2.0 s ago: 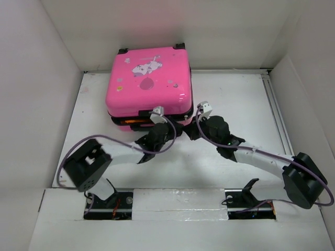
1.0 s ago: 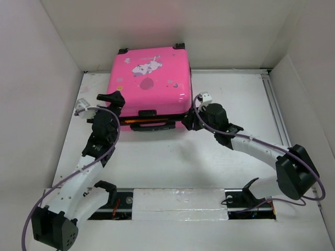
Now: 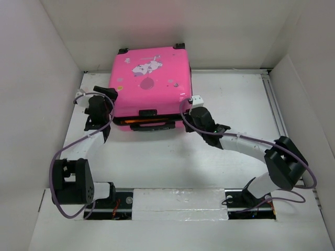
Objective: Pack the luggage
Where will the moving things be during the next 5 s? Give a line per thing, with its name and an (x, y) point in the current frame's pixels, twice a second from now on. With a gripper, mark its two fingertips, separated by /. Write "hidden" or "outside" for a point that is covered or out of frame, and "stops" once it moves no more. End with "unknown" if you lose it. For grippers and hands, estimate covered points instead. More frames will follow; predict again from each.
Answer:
pink suitcase: (150, 88) (152, 88) (160, 90) (165, 91) (168, 91) (169, 92) (171, 92) (172, 93) (172, 93) (172, 93) (175, 93)
robot's left gripper: (107, 104)/(114, 89) (108, 104)/(117, 90) (118, 109)/(127, 96) (127, 109)/(137, 98) (130, 111)/(141, 101) (131, 112)/(142, 102) (132, 112)/(143, 102) (136, 113)/(147, 104) (133, 112)/(144, 103) (134, 113)/(145, 104) (145, 118)/(162, 114)
robot's right gripper: (183, 122)/(183, 122) (185, 123)/(185, 123) (198, 122)/(198, 122) (158, 144)/(158, 144) (199, 117)/(203, 117) (204, 114)/(213, 114) (209, 111)/(212, 111) (239, 102)/(239, 102) (229, 103)/(235, 105) (222, 103)/(226, 104) (222, 108)/(222, 111)

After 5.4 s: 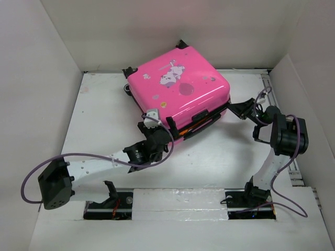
pink suitcase: (177, 93) (164, 93) (155, 94) (155, 94) (155, 94) (154, 93) (149, 92) (149, 92) (150, 94) (161, 97) (178, 102)
robot's left gripper: (156, 124)/(174, 121) (160, 119)/(179, 116) (166, 137)/(182, 136) (164, 138)/(180, 136) (166, 135)/(181, 133) (171, 133)/(185, 131) (173, 134)/(186, 132) (156, 125)/(170, 120) (99, 105)/(105, 89) (106, 107)/(110, 91) (137, 111)/(142, 98)
robot's right gripper: (228, 105)/(228, 106) (207, 114)/(207, 114) (205, 120)/(209, 119) (201, 115)/(205, 114) (201, 116)/(201, 116) (199, 119)/(199, 119) (186, 128)/(186, 128) (188, 126)/(188, 126) (191, 128)/(191, 128) (192, 131)/(192, 131) (173, 145)/(173, 145)

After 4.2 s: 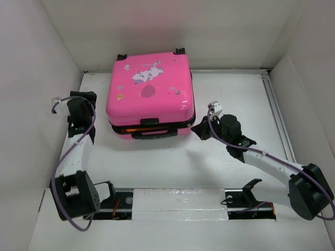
pink suitcase: (151, 94) (168, 99) (182, 103) (183, 103) (184, 104) (185, 104) (186, 105) (185, 107) (179, 109) (181, 110) (182, 110)
robot's left gripper: (89, 109)/(92, 92) (116, 106)/(121, 92) (138, 114)/(144, 102) (133, 118)/(143, 107) (124, 79)/(132, 64) (137, 77)/(143, 64) (148, 68)/(148, 61) (140, 75)/(140, 69) (122, 85)/(122, 78) (119, 78)/(121, 72) (123, 94)/(124, 87)
robot's right gripper: (192, 129)/(192, 129) (187, 136)/(187, 136) (164, 151)/(164, 151) (173, 156)/(177, 153) (192, 131)/(198, 128) (193, 138)/(202, 133) (193, 140)/(202, 136) (198, 140)/(208, 137) (200, 141)/(208, 137) (207, 141)/(216, 139) (208, 147)/(216, 146)

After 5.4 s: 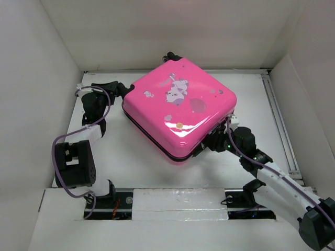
pink suitcase: (178, 108) (177, 108) (179, 108) (179, 107) (178, 107) (178, 107) (172, 107) (172, 107) (178, 100) (185, 99) (193, 97)
robot's left gripper: (117, 89)/(118, 82) (114, 92)/(116, 85) (118, 94)/(120, 87) (118, 88)/(119, 81) (118, 91)/(120, 84) (116, 93)/(118, 86) (105, 96)/(107, 89) (111, 102)/(113, 95) (111, 106)/(114, 99) (108, 104)/(110, 96) (129, 109)/(133, 104)
robot's right gripper: (203, 141)/(206, 140) (199, 144)/(203, 142) (204, 143)/(209, 141) (197, 145)/(203, 143) (196, 145)/(196, 145) (190, 151)/(190, 151) (176, 160)/(176, 160) (202, 135)/(202, 135) (199, 150)/(199, 150) (190, 156)/(190, 156) (209, 136)/(209, 136)

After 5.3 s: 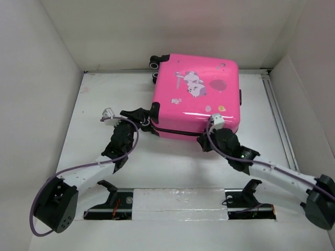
pink suitcase: (196, 97) (203, 98) (206, 100) (210, 101) (210, 102) (210, 103) (182, 98) (177, 95) (184, 94) (198, 96) (202, 99)
robot's left gripper: (137, 114)/(142, 109) (156, 120)/(159, 117) (143, 104)/(155, 94) (147, 86)/(155, 74) (155, 76)/(160, 65) (156, 74)/(157, 68) (123, 101)/(123, 95) (121, 114)/(122, 108) (136, 116)/(139, 111) (162, 125)/(166, 121) (164, 131)/(172, 129)
robot's right gripper: (196, 138)/(196, 138) (172, 137)/(172, 137) (178, 143)/(178, 143) (179, 146)/(179, 146) (178, 147)/(178, 147) (182, 148)/(182, 148) (197, 139)/(197, 139) (187, 142)/(187, 142) (181, 131)/(181, 131) (164, 134)/(164, 134) (170, 140)/(170, 140)

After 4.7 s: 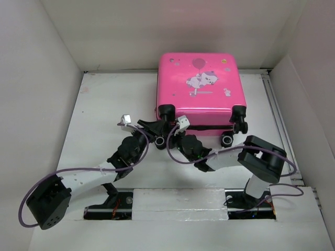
pink suitcase: (202, 97) (202, 100) (204, 101) (207, 101) (209, 97) (210, 98) (213, 95) stops
robot's left gripper: (160, 125)/(165, 121) (163, 127)/(174, 125) (177, 133)/(190, 134) (194, 141)/(203, 143) (200, 137)/(208, 137) (202, 136)/(210, 134) (207, 134)/(214, 132) (181, 106)/(197, 107) (169, 141)/(179, 142) (188, 138)/(200, 140) (186, 135)/(197, 136)
robot's right gripper: (162, 133)/(162, 133) (175, 143)/(175, 143) (189, 145)/(189, 145) (191, 146)/(191, 146) (191, 139)/(191, 139) (185, 145)/(185, 145) (156, 154)/(159, 152) (169, 160)/(178, 154) (186, 145)/(201, 140) (197, 132)/(216, 128) (195, 130)/(210, 125)

